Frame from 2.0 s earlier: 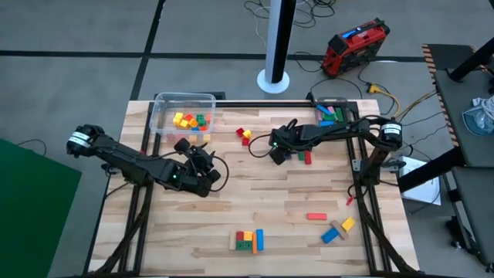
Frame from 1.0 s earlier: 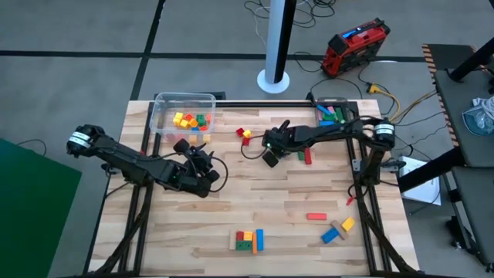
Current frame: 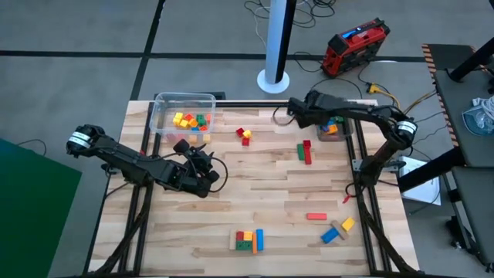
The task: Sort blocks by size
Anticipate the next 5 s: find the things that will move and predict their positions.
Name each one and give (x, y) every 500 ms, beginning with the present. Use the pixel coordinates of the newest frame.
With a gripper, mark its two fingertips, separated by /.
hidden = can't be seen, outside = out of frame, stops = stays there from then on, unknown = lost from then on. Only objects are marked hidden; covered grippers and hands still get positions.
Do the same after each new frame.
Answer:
left gripper: (205, 144)/(213, 152) (224, 148)/(230, 157) (236, 150)/(242, 158) (236, 146)/(247, 152) (237, 142)/(251, 146) (238, 141)/(251, 144) (240, 141)/(251, 144) (241, 141)/(250, 144) (237, 144)/(245, 147) (205, 128)/(213, 132) (180, 124)/(190, 129)
right gripper: (317, 125)/(327, 122) (300, 144)/(311, 140) (290, 156)/(301, 151) (292, 158)/(302, 152) stops

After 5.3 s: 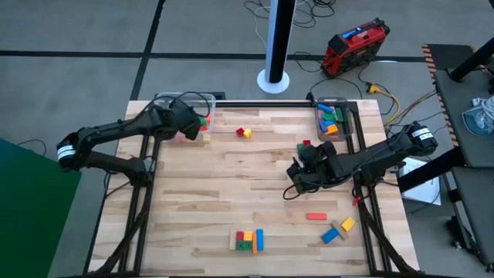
left gripper: (168, 124)/(179, 130) (180, 135)/(192, 143) (201, 148)/(213, 158) (205, 150)/(214, 161) (205, 150)/(214, 161) (205, 150)/(214, 161) (205, 150)/(214, 161) (205, 150)/(214, 161) (205, 150)/(214, 161) (207, 151)/(216, 162) (209, 152)/(217, 163)

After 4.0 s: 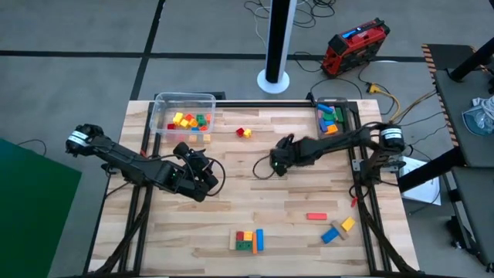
left gripper: (205, 150)/(214, 161) (207, 151)/(216, 162) (209, 152)/(217, 163) (211, 154)/(219, 164) (232, 144)/(235, 158) (247, 128)/(252, 141) (242, 129)/(252, 139) (243, 130)/(251, 139) (243, 131)/(250, 138) (244, 132)/(249, 138) (228, 131)/(234, 137)
right gripper: (294, 154)/(302, 152) (293, 154)/(302, 151) (293, 154)/(303, 150) (292, 154)/(303, 148) (291, 158)/(302, 151) (287, 165)/(301, 152) stops

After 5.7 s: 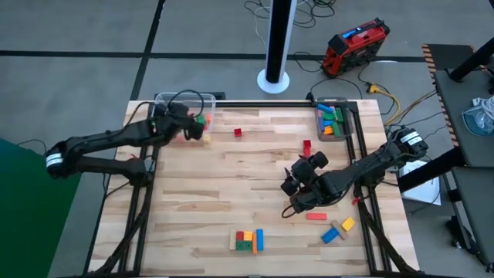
left gripper: (174, 126)/(180, 131) (181, 132)/(191, 140) (205, 142)/(213, 152) (204, 150)/(210, 161) (197, 152)/(203, 163) (192, 150)/(199, 161) (192, 150)/(198, 161) (191, 150)/(198, 161) (191, 150)/(198, 161) (191, 150)/(198, 161) (187, 141)/(195, 151)
right gripper: (285, 168)/(299, 155) (284, 166)/(298, 155) (276, 158)/(290, 148) (260, 139)/(274, 131) (243, 133)/(255, 125) (235, 134)/(246, 127) (234, 136)/(244, 129) (234, 135)/(242, 129) (235, 135)/(242, 130) (235, 135)/(242, 130) (227, 128)/(233, 122)

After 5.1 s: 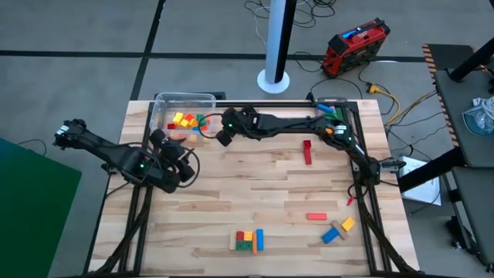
long plain wooden block: (232, 240) (232, 240) (232, 240) (232, 240) (232, 240) (232, 240) (232, 240) (232, 237) (231, 232) (230, 228) (231, 227)
left gripper: (186, 138)/(194, 149) (179, 131)/(187, 141) (175, 128)/(184, 138) (184, 144)/(191, 155) (205, 180)/(209, 192) (213, 225)/(222, 228) (222, 240)/(232, 242) (223, 237)/(232, 240) (220, 231)/(229, 236) (218, 225)/(227, 232) (224, 223)/(232, 237)
right gripper: (225, 126)/(231, 120) (207, 126)/(212, 119) (197, 127)/(201, 116) (214, 140)/(218, 126) (253, 173)/(256, 157) (270, 199)/(272, 185) (276, 214)/(277, 203) (277, 217)/(278, 207) stops

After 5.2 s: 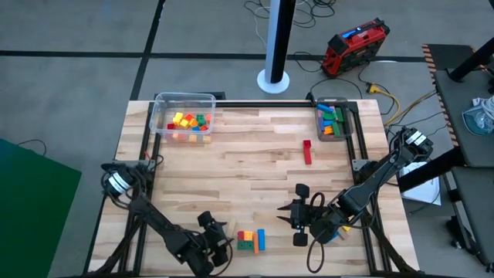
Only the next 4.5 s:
long plain wooden block: (231, 227) (231, 227) (235, 225) (240, 227) (246, 230) (250, 231) (252, 231) (252, 229) (250, 226) hidden
left gripper: (227, 222)/(234, 239) (228, 225)/(233, 238) (228, 225)/(232, 234) (235, 226)/(236, 235) (241, 227)/(240, 237) (244, 228)/(243, 238) (245, 227)/(245, 237) (244, 225)/(244, 235) (241, 217)/(243, 229) (233, 202)/(237, 214)
right gripper: (277, 217)/(277, 208) (276, 216)/(277, 209) (277, 215)/(277, 208) (271, 227)/(269, 215) (264, 236)/(261, 220) (258, 236)/(256, 220) (258, 235)/(256, 221) (258, 233)/(257, 221) (264, 218)/(263, 210) (293, 160)/(296, 153)

